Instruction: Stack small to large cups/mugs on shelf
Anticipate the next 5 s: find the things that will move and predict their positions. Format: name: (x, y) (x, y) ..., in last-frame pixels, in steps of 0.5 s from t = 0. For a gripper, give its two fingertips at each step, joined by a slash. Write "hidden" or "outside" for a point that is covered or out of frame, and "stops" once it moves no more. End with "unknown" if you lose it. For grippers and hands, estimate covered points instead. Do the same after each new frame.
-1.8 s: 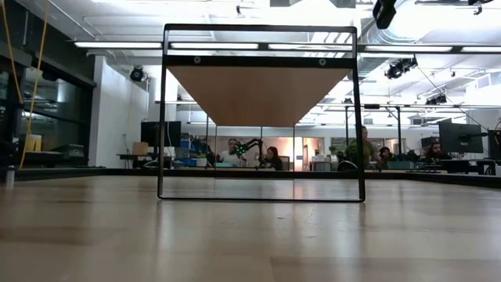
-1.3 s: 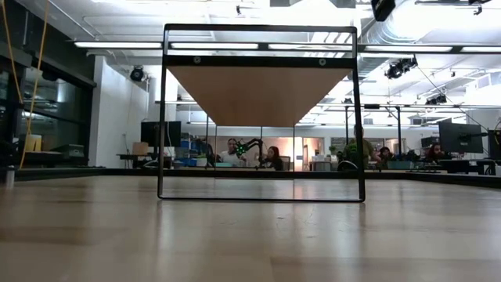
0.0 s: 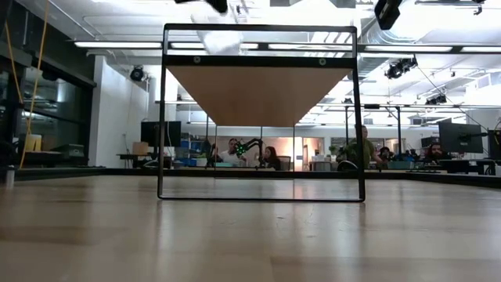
clear glass mug: (220, 32) (225, 46) (225, 51) (225, 51) (225, 52) (225, 52) (225, 54) stops
robot's left gripper: (222, 10)/(222, 10) (230, 37)/(230, 37) (226, 40)/(227, 37) (223, 41)/(227, 35) (221, 19)/(224, 12) outside (224, 39)/(224, 39) (226, 56)/(226, 56) outside outside outside

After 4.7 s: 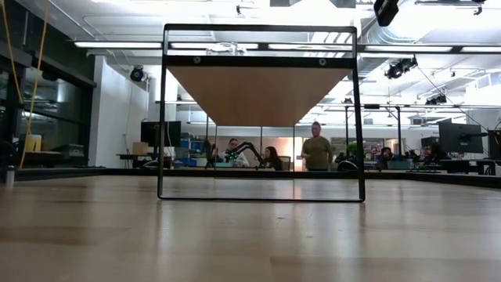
robot's left gripper: outside outside outside outside (20, 5)/outside outside outside outside outside outside outside

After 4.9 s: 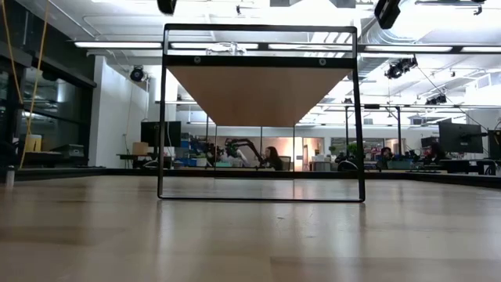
large brown mug: hidden hidden hidden (193, 2) (212, 11) (217, 25) (219, 34) (218, 37) stops
robot's left gripper: outside outside outside outside (208, 18)/(208, 16) (206, 42)/(206, 41) (205, 47)/(204, 43) (207, 47)/(206, 42) (215, 43)/(215, 38) (225, 36)/(225, 32) outside

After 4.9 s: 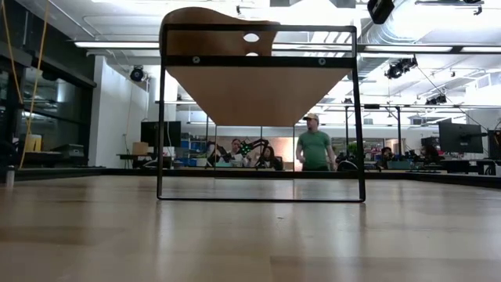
large brown mug: (215, 38) (215, 38) (215, 38) (221, 40) (225, 41) stops
robot's left gripper: outside (129, 17)/(129, 17) (148, 51)/(148, 51) (160, 46)/(160, 46) (178, 52)/(178, 52) (168, 43)/(168, 43) outside outside outside outside outside

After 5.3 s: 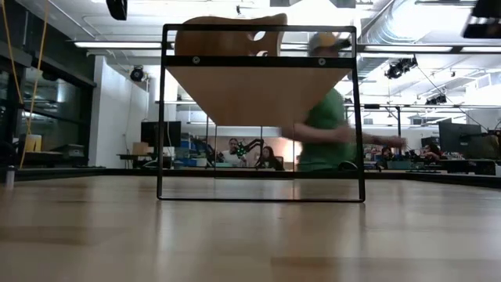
yellow mug: hidden hidden hidden hidden (458, 35) (378, 2) hidden hidden (342, 8) (315, 30) (305, 42)
robot's right gripper: outside outside outside outside (452, 62)/(452, 62) (371, 19)/(371, 19) outside outside (341, 15)/(341, 15) (324, 51)/(324, 51) (313, 69)/(313, 69)

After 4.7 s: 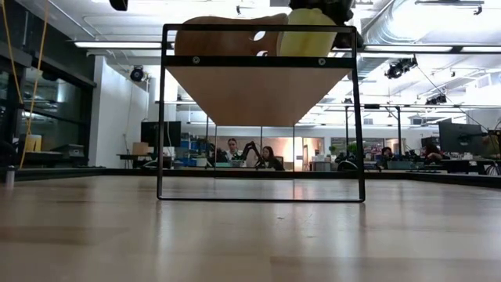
yellow mug: (308, 38) (304, 45) (296, 50) (292, 53) stops
robot's right gripper: (315, 61)/(315, 61) (311, 69)/(311, 69) (300, 67)/(305, 71) (292, 68)/(298, 71) (294, 43)/(298, 48) outside (274, 36)/(274, 36) (286, 44)/(286, 44) (298, 37)/(298, 37) (307, 41)/(307, 41) (318, 48)/(318, 48)

